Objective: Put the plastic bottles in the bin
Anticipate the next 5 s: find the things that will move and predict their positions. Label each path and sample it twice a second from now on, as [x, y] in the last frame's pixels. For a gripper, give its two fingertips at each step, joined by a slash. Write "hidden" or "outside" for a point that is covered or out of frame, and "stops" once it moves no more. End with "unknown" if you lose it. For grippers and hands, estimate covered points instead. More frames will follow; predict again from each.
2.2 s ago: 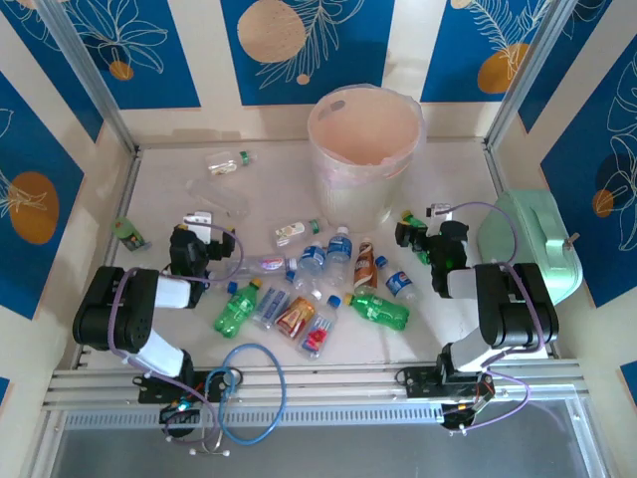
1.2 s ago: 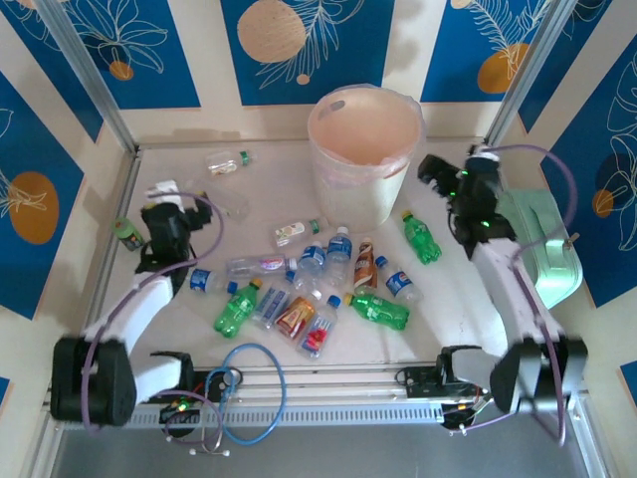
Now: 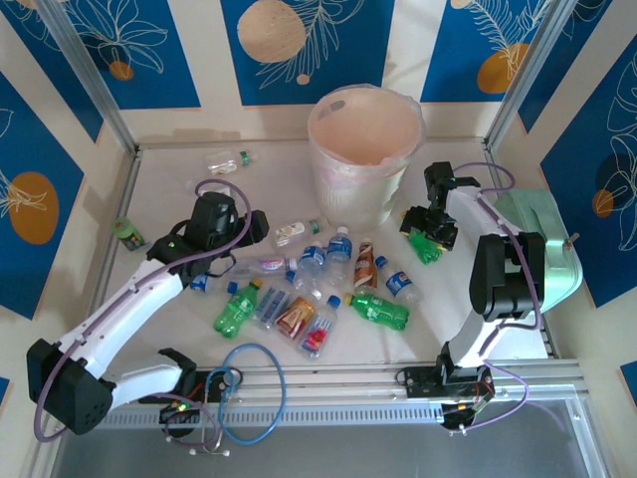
green soda bottle with yellow cap: [421, 238] [420, 234] [424, 230] [418, 195] [409, 152] [400, 109] hidden hidden hidden hidden hidden
robot's left gripper: [234, 228]/[261, 221] [233, 230]/[260, 221] [234, 231]/[261, 221] [234, 231]/[260, 220] [235, 234]/[260, 223] [235, 235]/[260, 223] [227, 236]/[258, 223] [205, 214]/[236, 196] [210, 207]/[237, 186] [214, 216]/[237, 197] [218, 219]/[236, 205]
robot's right gripper: [411, 235]/[440, 245] [411, 237]/[438, 245] [416, 239]/[435, 246] [425, 223]/[444, 230] [424, 158]/[445, 167] [386, 129]/[406, 136] [373, 123]/[401, 132] [341, 171]/[370, 168] [315, 238]/[342, 231] [310, 240]/[337, 232] [316, 243]/[342, 236]

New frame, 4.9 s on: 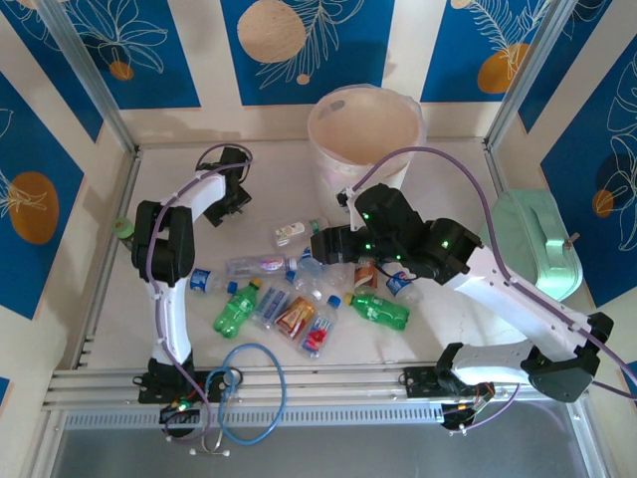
clear bottle with white cap: [218, 197] [218, 199] [224, 187] [239, 153] [254, 119] [306, 103] [337, 111] [356, 134] [370, 153] hidden hidden
robot's left gripper: [217, 219]/[237, 204] [217, 221]/[233, 209] [210, 221]/[225, 210] [213, 205]/[232, 198] [249, 161]/[269, 159] [301, 141]/[321, 141] [331, 130]/[350, 129] [339, 134]/[363, 132] [327, 128]/[356, 124] [221, 149]/[247, 136] [218, 145]/[241, 137]
robot's right gripper: [315, 243]/[342, 237] [318, 242]/[344, 235] [321, 238]/[348, 232] [325, 241]/[351, 237] [341, 253]/[366, 252] [352, 263]/[377, 264] [353, 270]/[378, 272] [358, 271]/[381, 273] [357, 272]/[381, 274] [346, 276]/[371, 276] [342, 278]/[367, 277]

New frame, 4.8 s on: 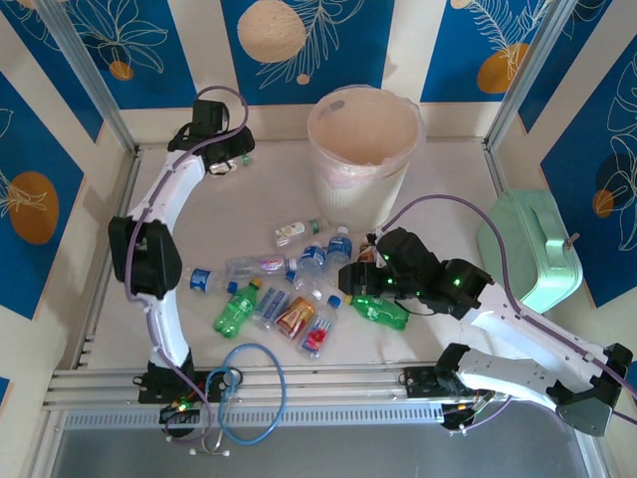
small clear bottle with green neck band: [229, 161] [229, 161] [232, 161] [235, 161] [239, 162] [245, 163] [243, 164] [242, 160] [252, 160] [271, 176] [275, 193]
robot's left gripper: [222, 150]/[246, 141] [216, 135]/[239, 128] [213, 145]/[239, 139] [206, 147]/[230, 140] [221, 157]/[242, 152] [236, 160]/[260, 158] [234, 173]/[255, 173] [232, 176]/[249, 176] [249, 169]/[268, 173] [263, 190]/[278, 199] [272, 201]/[285, 212]
robot's right gripper: [342, 278]/[367, 277] [342, 277]/[367, 277] [335, 280]/[360, 280] [317, 273]/[343, 272] [317, 272]/[342, 271] [320, 271]/[345, 269] [322, 268]/[349, 267] [326, 264]/[352, 263] [318, 173]/[343, 178] [294, 164]/[317, 170] [285, 167]/[308, 174]

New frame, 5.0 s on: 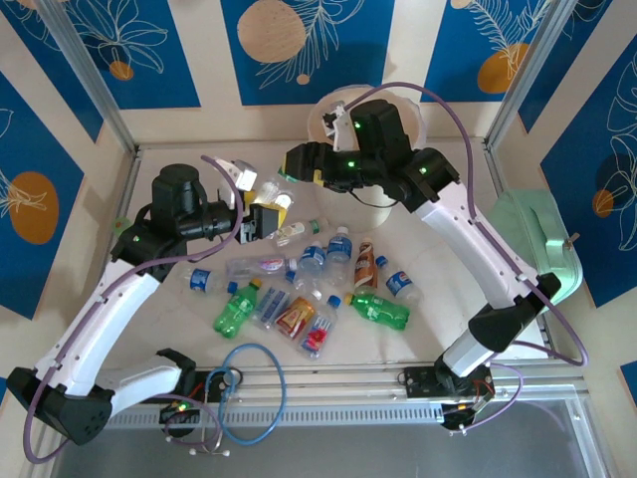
small clear bottle with green neck band: [275, 193] [276, 197] [300, 181] [352, 136] [362, 133] [358, 147] hidden hidden hidden hidden hidden
water bottle with blue label: [208, 282] [208, 282] [208, 282] [208, 282] [208, 282] [208, 282] [208, 282] [208, 282] [207, 282] [203, 286] [194, 264]
robot's left gripper: [272, 201]/[285, 212] [273, 205]/[285, 217] [258, 196]/[284, 213] [206, 224]/[244, 216] [177, 253]/[215, 237] [167, 271]/[203, 251] [170, 286]/[200, 261] [179, 287]/[203, 262] [182, 289]/[203, 268] [184, 286]/[200, 272] [177, 261]/[191, 247]
robot's right gripper: [285, 167]/[308, 174] [285, 169]/[299, 173] [304, 155]/[316, 159] [384, 102]/[394, 110] [382, 88]/[393, 97] [370, 94]/[387, 106] [342, 149]/[364, 150] [329, 221]/[351, 219] [328, 223]/[350, 221] [327, 223]/[348, 223] [316, 233]/[337, 232]

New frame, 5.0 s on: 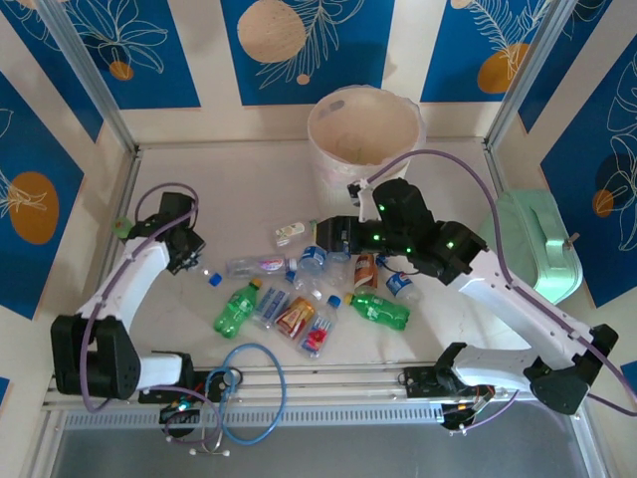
water bottle with blue label: [194, 264] [214, 231] [231, 222] [240, 216] [242, 212] [254, 201] [302, 155] [351, 109] [359, 114] [357, 133] [355, 152]
robot's left gripper: [177, 262]/[191, 248] [200, 228]/[210, 212] [228, 220]/[237, 204] [231, 217]/[240, 200] [233, 213]/[242, 194] [216, 200]/[236, 170] [194, 228]/[224, 203] [199, 260]/[230, 237] [202, 275]/[232, 252] [203, 291]/[234, 269] [222, 290]/[249, 265]
robot's right gripper: [317, 233]/[337, 232] [278, 246]/[299, 243] [256, 244]/[276, 244] [254, 245]/[270, 245] [257, 244]/[265, 244] [264, 237]/[272, 237] [318, 164]/[326, 166] [359, 135]/[366, 139] [354, 131]/[370, 141] [349, 170]/[366, 175] [337, 205]/[354, 209]

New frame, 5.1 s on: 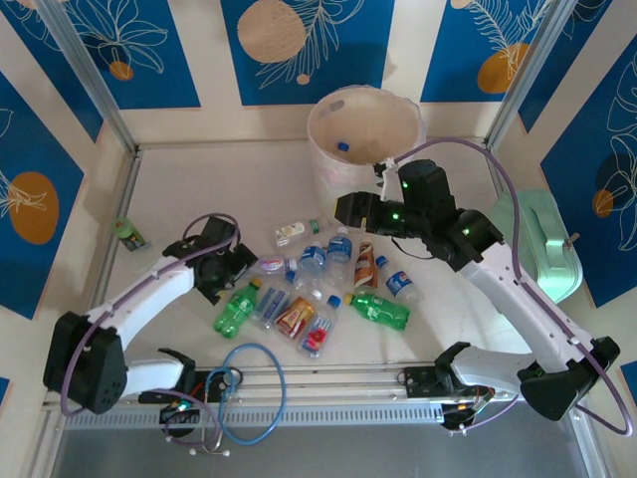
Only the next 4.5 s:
clear bottle with pink label: [260, 266] [260, 266] [260, 266] [262, 265] [254, 268] [253, 268] [254, 270] [254, 254] [259, 237] [265, 220]
robot's left gripper: [224, 291]/[249, 264] [227, 277]/[249, 248] [235, 278]/[253, 253] [237, 276]/[251, 256] [233, 267]/[245, 248] [224, 269]/[240, 244] [230, 272]/[242, 255] [232, 251]/[240, 238] [235, 229]/[242, 213] [246, 211]/[252, 196]
robot's right gripper: [336, 208]/[353, 212] [338, 212]/[356, 216] [345, 217]/[363, 221] [346, 218]/[363, 222] [346, 219]/[363, 223] [339, 220]/[357, 224] [338, 221]/[356, 225] [334, 223]/[352, 227] [304, 236]/[321, 238] [284, 241]/[301, 243]

